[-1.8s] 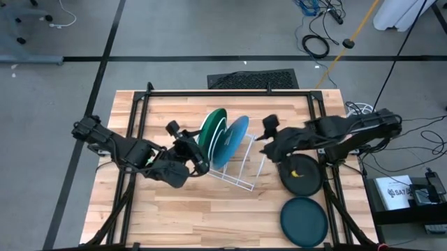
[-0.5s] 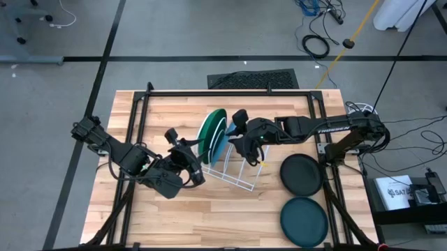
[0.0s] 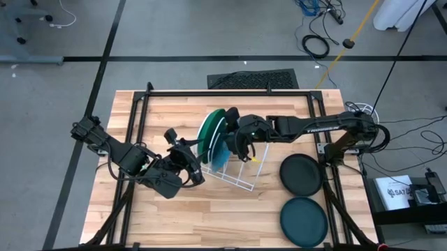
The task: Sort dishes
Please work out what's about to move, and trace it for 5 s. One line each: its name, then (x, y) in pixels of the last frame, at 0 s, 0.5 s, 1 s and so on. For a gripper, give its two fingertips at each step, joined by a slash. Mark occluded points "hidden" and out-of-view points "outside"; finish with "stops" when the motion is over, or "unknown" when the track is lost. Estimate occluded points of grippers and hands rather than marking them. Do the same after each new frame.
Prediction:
black plate: (301, 175) (301, 175) (301, 175) (301, 175) (301, 175) (300, 173) (299, 171) (294, 167) (291, 149) (280, 129) (261, 120)
robot's left gripper: (205, 139)/(210, 148) (205, 139)/(210, 149) (205, 131)/(211, 140) (210, 127)/(216, 136) (208, 134)/(213, 142) (204, 129)/(209, 138) stops
robot's right gripper: (219, 137)/(217, 132) (220, 137)/(219, 132) (270, 151)/(267, 145) (289, 167)/(287, 162) (290, 180)/(291, 174) (282, 189)/(285, 182) (282, 188)/(285, 183) (283, 185)/(283, 185) (280, 172)/(280, 172) (275, 139)/(275, 139) (253, 141)/(253, 141)

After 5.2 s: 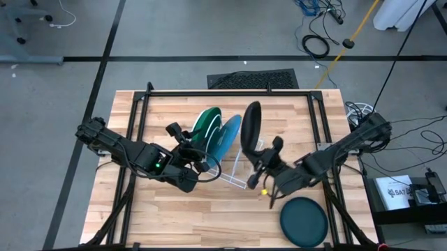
black plate: (251, 128) (231, 128) (223, 129) (223, 135) (224, 142) (226, 149) (226, 155) (227, 151) (234, 144) stops
robot's left gripper: (203, 128)/(208, 136) (203, 129)/(208, 138) (203, 130)/(208, 138) (202, 130)/(208, 138) (203, 128)/(209, 137) (205, 132)/(211, 140) (205, 133)/(211, 141) (205, 132)/(211, 141) (205, 132)/(211, 141) (206, 131)/(211, 140) (210, 137)/(214, 146)
robot's right gripper: (243, 150)/(243, 150) (223, 150)/(223, 150) (210, 147)/(210, 147) (216, 156)/(216, 156) (218, 164)/(218, 164) (216, 168)/(216, 168) (214, 168)/(217, 164) (218, 160)/(224, 154) (218, 158)/(226, 150) (226, 157)/(235, 148) (248, 173)/(253, 164)

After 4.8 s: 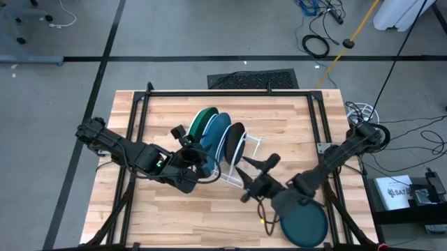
dark teal plate: (304, 222) (304, 222) (304, 222) (304, 222) (303, 221) (296, 220) (290, 219) (273, 191) (260, 163) (252, 148) (248, 147)
robot's right gripper: (236, 166)/(243, 157) (267, 192)/(268, 183) (292, 211)/(293, 203) (290, 209)/(288, 201) (290, 208)/(286, 201) (288, 205)/(287, 203) (283, 197)/(283, 197) (278, 168)/(278, 168) (274, 139)/(274, 139) (264, 127)/(264, 127) (250, 132)/(250, 132)

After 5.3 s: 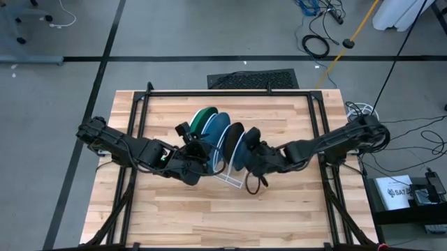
robot's left gripper: (210, 133)/(215, 142) (210, 133)/(215, 142) (210, 133)/(215, 142) (216, 134)/(220, 144) (217, 132)/(221, 142) (221, 140)/(224, 149) (225, 147)/(225, 148) (192, 133)/(192, 134) (184, 139)/(184, 139) stops
robot's right gripper: (243, 138)/(243, 138) (241, 142)/(240, 141) (242, 142)/(239, 138) (249, 143)/(249, 137) (246, 149)/(245, 143) (245, 155)/(245, 148) (250, 160)/(250, 159) (275, 147)/(275, 147) (284, 144)/(284, 144) (284, 147)/(284, 147) (281, 149)/(281, 149)

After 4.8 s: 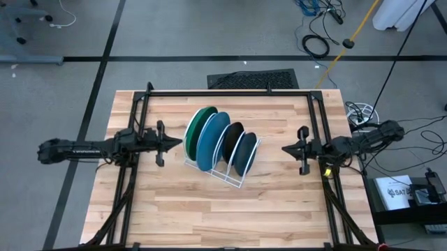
robot's right gripper: (282, 148)/(282, 148) (280, 148)/(280, 148) (279, 148)/(279, 148) (279, 149)/(279, 149) (279, 149)/(279, 149) (278, 153)/(278, 153) (279, 160)/(279, 160) (280, 165)/(280, 165) stops

